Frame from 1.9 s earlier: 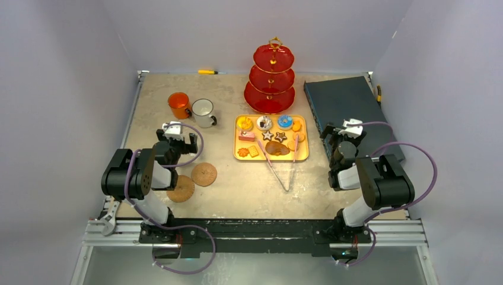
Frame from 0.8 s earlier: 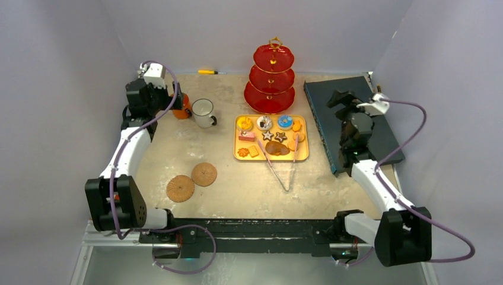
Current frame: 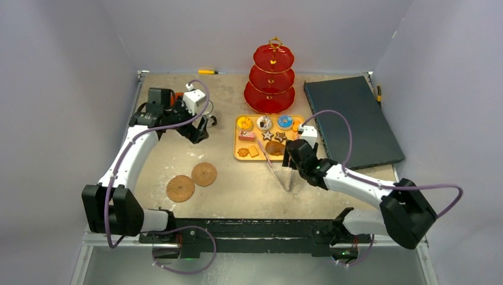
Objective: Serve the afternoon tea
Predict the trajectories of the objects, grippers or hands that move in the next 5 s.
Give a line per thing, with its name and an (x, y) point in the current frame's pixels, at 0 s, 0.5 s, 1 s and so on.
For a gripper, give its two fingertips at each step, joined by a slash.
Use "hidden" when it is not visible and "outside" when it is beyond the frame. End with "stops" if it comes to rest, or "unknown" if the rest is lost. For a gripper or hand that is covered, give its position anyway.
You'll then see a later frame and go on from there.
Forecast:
pink-tipped tongs: (281, 161) (279, 162) (277, 163) (270, 155) (264, 148) (263, 123) (253, 92) (252, 86) (256, 89) (259, 91) (261, 96)
robot's left gripper: (193, 121)/(208, 136) (202, 125)/(209, 148) (223, 133)/(221, 157) (239, 141)/(231, 160) (235, 149)/(233, 152) (241, 149)/(241, 150) (240, 121)/(240, 122) (235, 115)/(235, 116) (237, 123)/(237, 124) (239, 126)/(239, 127) (240, 125)/(240, 126)
robot's right gripper: (287, 156)/(303, 157) (288, 159)/(295, 159) (290, 153)/(290, 153) (275, 139)/(276, 139) (266, 137)/(267, 136) (255, 136)/(276, 120) (266, 117)/(285, 97) (269, 118)/(276, 99) (264, 104)/(268, 83) (255, 107)/(255, 83) (254, 114)/(253, 88)

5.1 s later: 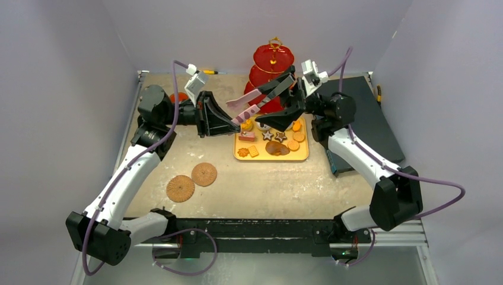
pink-tipped tongs: (261, 98) (258, 99) (256, 101) (259, 101) (259, 101) (257, 99) (255, 100) (263, 105) (277, 120) (272, 124) (270, 126)
robot's left gripper: (240, 125)/(240, 127) (241, 125)/(241, 126) (241, 124)/(241, 125) (241, 124)/(241, 126) (240, 121)/(240, 122) (240, 120)/(240, 121) (239, 116)/(240, 123) (225, 92)/(237, 114) (208, 92)/(228, 106) (203, 94)/(224, 109) (202, 94)/(223, 109)
robot's right gripper: (256, 118)/(253, 91) (251, 119)/(247, 93) (247, 110)/(246, 91) (248, 112)/(247, 98) (248, 108)/(248, 97) (248, 105)/(249, 94) (249, 106)/(249, 96) (258, 99)/(266, 91) (271, 113)/(284, 108) (265, 116)/(280, 111) (261, 118)/(276, 113)

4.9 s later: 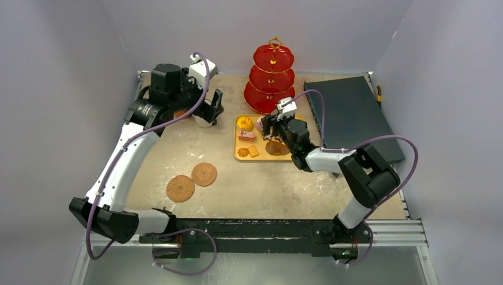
pink-tipped tongs: (270, 126) (270, 123) (283, 112) (289, 106) (289, 103) (289, 104) (290, 111) (289, 114) (289, 116) (284, 114) (277, 111)
white chocolate-drizzled donut: (264, 123) (264, 120) (275, 107) (282, 102) stops
blue donut: hidden hidden (285, 121) (285, 121) (285, 121) (285, 121) (285, 120) (283, 116) (282, 112) (276, 108) (269, 105)
robot's right gripper: (262, 118)/(277, 113) (263, 116)/(274, 112) (276, 101)/(288, 98) (288, 96)/(299, 95) (283, 92)/(296, 91) (283, 94)/(300, 93) (282, 108)/(300, 106) (281, 117)/(298, 115) (284, 114)/(296, 112) (281, 104)/(292, 104) (273, 100)/(283, 101)

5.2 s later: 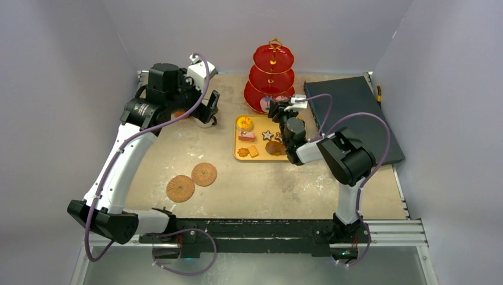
pink-tipped tongs: (274, 109) (270, 114) (264, 122) (254, 127) (254, 123) (260, 112) (263, 106) (265, 111) (268, 114) (271, 115) (273, 117)
round yellow pastry: (244, 124) (244, 124) (244, 124) (244, 124) (247, 117) (252, 104) (256, 99) (258, 103) (260, 107) stops
robot's left gripper: (198, 94)/(218, 110) (197, 94)/(218, 111) (198, 95)/(219, 111) (198, 95)/(219, 111) (204, 91)/(223, 106) (205, 90)/(224, 104) (204, 90)/(223, 105) (230, 66)/(247, 81) (257, 46)/(270, 59) (267, 44)/(276, 58) (278, 48)/(284, 56)
robot's right gripper: (273, 100)/(283, 101) (267, 105)/(283, 106) (260, 112)/(277, 111) (245, 119)/(262, 116) (247, 119)/(256, 117) (259, 101)/(269, 100) (259, 98)/(269, 99) (266, 103)/(275, 104) (266, 106)/(276, 106) (269, 107)/(278, 107) (272, 108)/(282, 108)

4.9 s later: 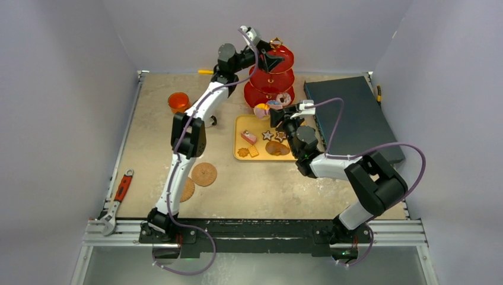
pink-tipped tongs: (273, 117) (272, 117) (273, 117) (263, 111) (255, 107) (252, 109) (251, 114) (256, 124) (260, 133) (265, 103) (268, 81)
white chocolate-drizzled donut: (283, 98) (282, 94) (273, 93) hidden hidden hidden (257, 90) stops
blue donut: (273, 105) (276, 103) (267, 102) (262, 100) (257, 98) stops
round yellow pastry: (262, 109) (261, 110) (262, 112) (253, 106) (245, 102) (244, 104) stops
pink cake slice: (249, 137) (249, 137) (249, 137) (249, 137) (249, 137) (249, 137) (249, 137) (248, 136) (248, 135) (253, 101) (258, 78)
red three-tier stand: (270, 78) (268, 78) (259, 79) (250, 79) (244, 79) stops
robot's left gripper: (277, 47)/(284, 58) (277, 46)/(278, 47) (268, 47)/(269, 48) (252, 45)/(253, 46) (245, 44)/(247, 45) (235, 45)/(252, 51) (217, 42)/(240, 49) (196, 53)/(219, 61) (196, 57)/(218, 66) stops
robot's right gripper: (272, 108)/(281, 108) (271, 109)/(280, 109) (271, 109)/(281, 109) (265, 102)/(274, 103) (251, 98)/(260, 99) (246, 102)/(260, 102) (249, 108)/(265, 107) (253, 133)/(267, 127) (257, 128)/(261, 127) (274, 83)/(279, 82) (268, 73)/(272, 73)

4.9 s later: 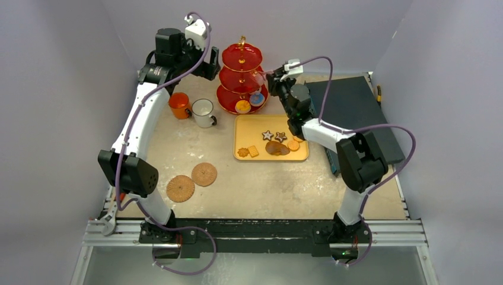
pink-tipped tongs: (269, 81) (266, 80) (269, 83) (281, 100) (282, 131) (271, 131) (270, 127) (271, 128) (266, 140) (264, 143) (265, 146)
robot's left gripper: (199, 58)/(220, 68) (200, 58)/(220, 69) (201, 58)/(221, 69) (207, 61)/(226, 71) (208, 61)/(226, 71) (208, 61)/(226, 71) (210, 65)/(228, 75) (225, 106)/(231, 123) (241, 109)/(243, 129) (245, 110)/(243, 130) (242, 115)/(239, 136)
robot's right gripper: (269, 74)/(273, 73) (264, 70)/(270, 68) (265, 75)/(281, 72) (279, 98)/(294, 95) (276, 127)/(290, 124) (270, 133)/(281, 130) (272, 124)/(277, 122) (269, 111)/(269, 111) (270, 106)/(270, 106) (271, 124)/(277, 123) (264, 129)/(269, 127)

